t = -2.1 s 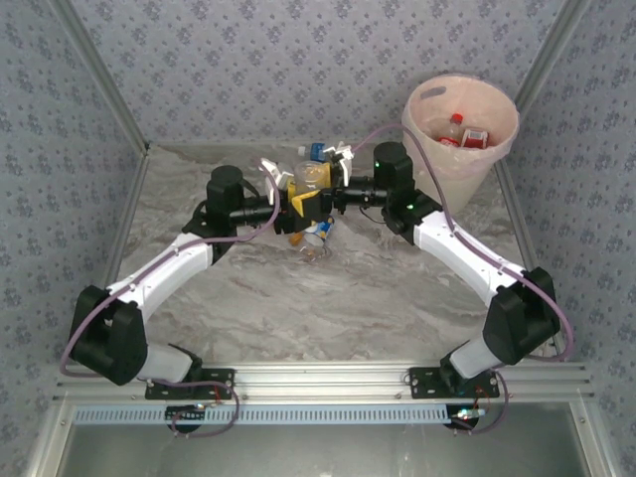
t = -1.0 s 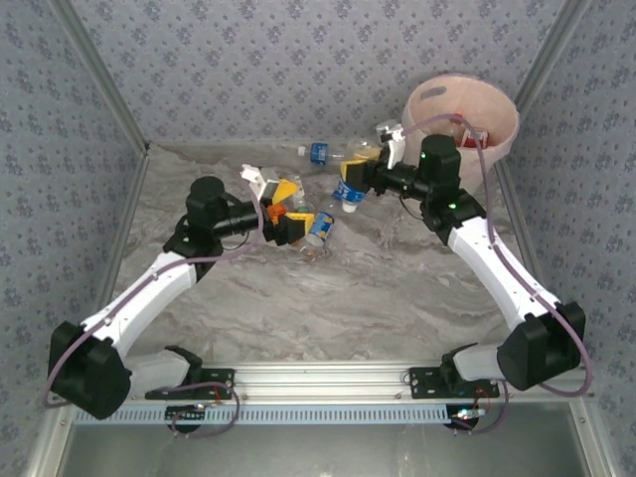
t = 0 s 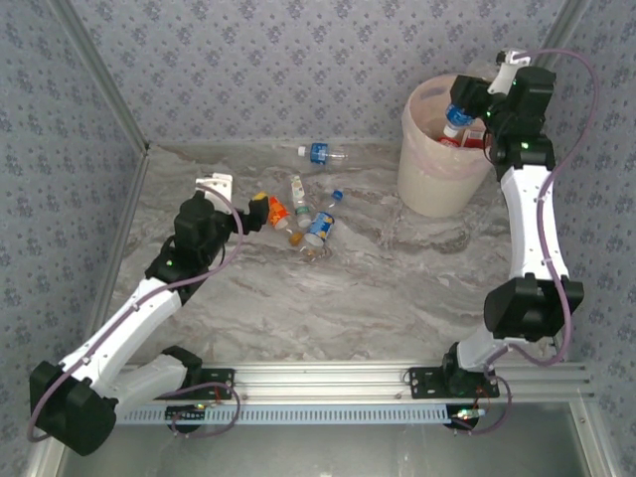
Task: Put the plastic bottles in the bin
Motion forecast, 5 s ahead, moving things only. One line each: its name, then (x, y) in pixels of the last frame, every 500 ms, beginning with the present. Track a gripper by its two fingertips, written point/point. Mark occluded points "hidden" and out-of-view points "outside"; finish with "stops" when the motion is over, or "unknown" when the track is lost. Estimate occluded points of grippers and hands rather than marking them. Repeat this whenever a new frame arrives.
large clear bottle with blue label and white cap: (469, 98) (481, 108) (478, 132) hidden hidden (480, 137) (480, 137) (480, 137) (480, 137) (480, 137) hidden
clear bottle with blue cap and blue-yellow label: (321, 227) (321, 227) (321, 227) (321, 227) (321, 227) (321, 227) (323, 228) (336, 213) (368, 176) (399, 138) (447, 99)
robot's left gripper: (223, 189)/(261, 194) (220, 193)/(257, 198) (221, 195)/(258, 199) (220, 201)/(256, 199) (228, 211)/(261, 200) (236, 228)/(265, 212) (235, 232)/(264, 216) (234, 232)/(263, 216) (234, 233)/(263, 216) (238, 232)/(267, 215) (243, 230)/(271, 213)
robot's right gripper: (460, 79)/(480, 84) (475, 92)/(497, 97) (488, 108)/(524, 116) (464, 106)/(504, 115) (390, 126)/(429, 130) (347, 175)/(378, 187) (319, 210)/(345, 221) (325, 219)/(349, 228) (332, 222)/(346, 226) (360, 149)/(375, 151) (439, 90)/(453, 95)

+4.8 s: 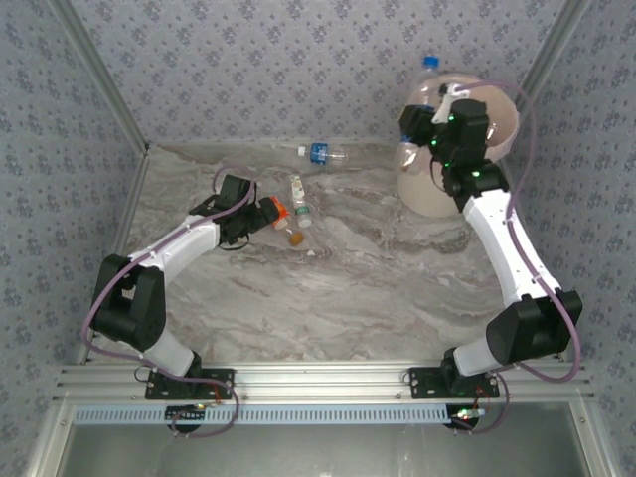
clear bottle with blue cap and blue-yellow label: (417, 115) (468, 94) (463, 111) (442, 128) hidden hidden (442, 128) stops
bottle with orange label and cap: (281, 218) (281, 218) (281, 218) (281, 218) hidden hidden (280, 217) (275, 217) (284, 214) (299, 205) (316, 193)
robot's left gripper: (243, 230)/(271, 213) (243, 230)/(271, 213) (243, 230)/(271, 213) (245, 231)/(273, 214) (264, 241)/(292, 225) (277, 243)/(302, 231) (278, 243)/(296, 238) (274, 246)/(287, 244) (280, 243)/(291, 242) (306, 217)/(316, 217) (325, 211)/(332, 212)
robot's right gripper: (407, 110)/(422, 114) (469, 82)/(485, 89) (458, 99)/(484, 110) (465, 90)/(496, 104) (444, 98)/(476, 112) (430, 105)/(462, 118) (427, 114)/(457, 127) (419, 122)/(448, 135) (385, 151)/(413, 159) (335, 167)/(358, 174) (316, 172)/(331, 177)

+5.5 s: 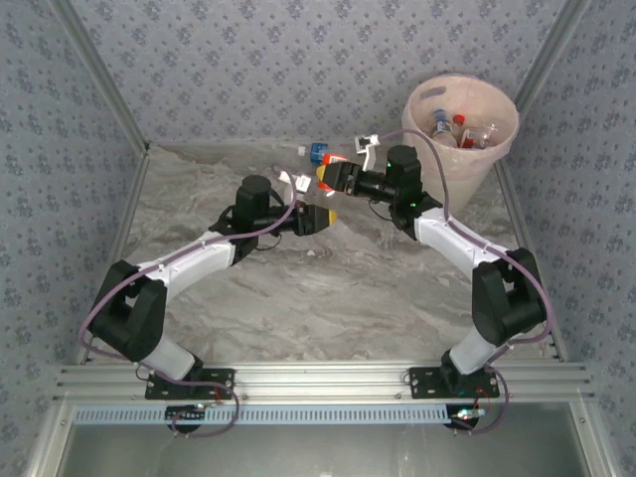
clear bottle with blue cap and blue-yellow label: (442, 128) (442, 128) hidden hidden hidden (444, 133) (444, 133) (451, 136) hidden hidden (455, 135)
bottle with orange label and cap: (332, 182) (350, 178) (385, 145) (399, 132) (414, 118) (426, 107) (426, 107) (424, 117) stops
robot's left gripper: (329, 213)/(336, 215) (317, 206)/(335, 209) (272, 195)/(296, 192) (261, 205)/(286, 197) (260, 208)/(286, 199) (260, 210)/(285, 201) (259, 215)/(285, 204) (259, 217)/(286, 205) (267, 221)/(295, 209) (269, 223)/(300, 212) (277, 218)/(308, 209)
robot's right gripper: (318, 171)/(327, 173) (337, 165)/(348, 168) (372, 130)/(387, 132) (430, 86)/(447, 92) (449, 83)/(464, 93) (442, 77)/(463, 95) (446, 71)/(468, 86) (439, 92)/(458, 104) (440, 77)/(467, 91) (386, 131)/(416, 135) (353, 172)/(387, 169)

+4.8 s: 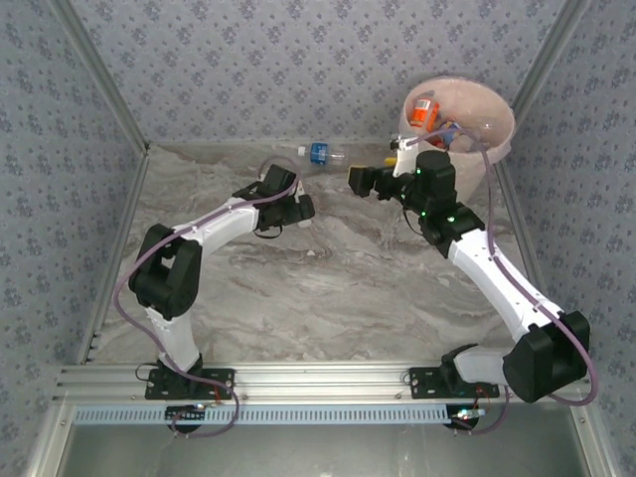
clear bottle with white and green label: (300, 201) (300, 201) (303, 193) (305, 185) (308, 177) (314, 181) (320, 186) (339, 183) (362, 179) (404, 154) (442, 130)
robot's left gripper: (275, 220)/(305, 210) (282, 217)/(311, 210) (295, 218)/(308, 216) (295, 212)/(307, 211) (303, 198)/(315, 201) (311, 204)/(322, 209) (312, 206)/(323, 211) (306, 198)/(333, 209) (275, 187)/(307, 194) (224, 198)/(254, 186) (214, 207)/(245, 192)
robot's right gripper: (353, 167)/(386, 162) (358, 174)/(393, 172) (363, 173)/(398, 172) (360, 170)/(390, 176) (318, 150)/(335, 159) (312, 158)/(328, 166) (315, 161)/(326, 166) (324, 162)/(337, 167) (351, 156)/(366, 160) (397, 127)/(416, 130) (469, 83)/(488, 91)

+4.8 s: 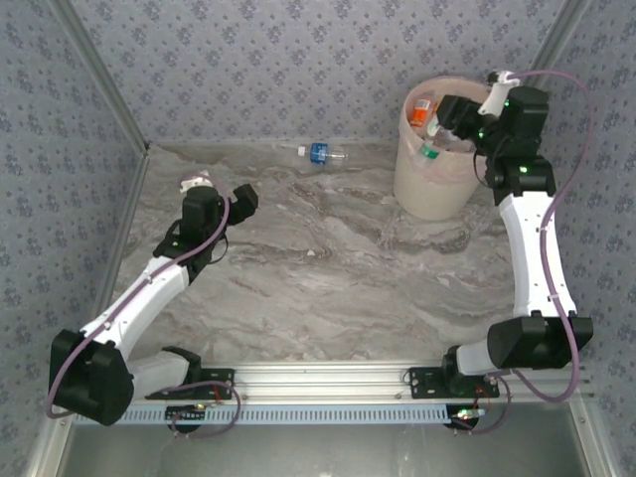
clear bottle with white and green label: (439, 132) (446, 127) (450, 124) (439, 129) (430, 132) hidden (430, 133) stops
small clear bottle with blue label and white cap: (324, 154) (324, 154) (324, 154) (324, 154) (324, 154) (324, 154) (324, 154) (321, 153) (314, 151) (307, 149) (303, 150)
robot's left gripper: (217, 205)/(247, 190) (212, 210)/(242, 195) (213, 212)/(243, 197) (218, 216)/(247, 201) (219, 219)/(248, 203) (223, 219)/(250, 202) (226, 219)/(252, 201) (233, 220)/(260, 204) (236, 222)/(264, 207) (240, 224)/(267, 209) (254, 188)/(276, 173)
robot's right gripper: (444, 101)/(463, 107) (489, 77)/(508, 87) (452, 88)/(480, 102) (452, 94)/(487, 107) (380, 92)/(416, 92) (318, 133)/(346, 122) (310, 148)/(335, 133) (319, 159)/(340, 139) (317, 171)/(335, 151) (309, 162)/(333, 147) (315, 138)/(342, 141)

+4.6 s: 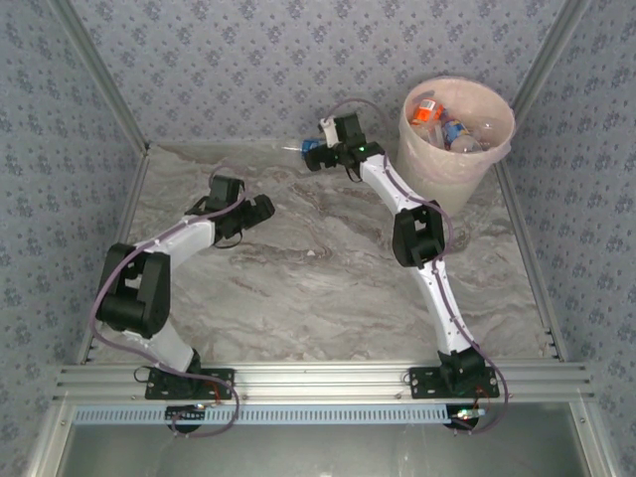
small clear bottle with blue label and white cap: (305, 149) (303, 151) (300, 152) (295, 155) (287, 159) (286, 178) (295, 220) (297, 228) (303, 222) (306, 222) (309, 223)
robot's left gripper: (240, 223)/(267, 208) (259, 176)/(280, 161) (270, 158)/(288, 141) (271, 157)/(289, 141) (281, 158)/(298, 141) (284, 181)/(301, 165) (289, 227)/(308, 210) (281, 236)/(302, 218) (244, 243)/(264, 220) (233, 250)/(253, 226) (234, 251)/(254, 227)
robot's right gripper: (310, 157)/(337, 147) (314, 129)/(339, 134) (306, 143)/(326, 153) (302, 147)/(315, 157) (294, 158)/(304, 164) (291, 180)/(300, 185) (300, 224)/(311, 230) (310, 226)/(329, 235) (289, 211)/(314, 200) (291, 229)/(307, 210) (291, 227)/(301, 212)

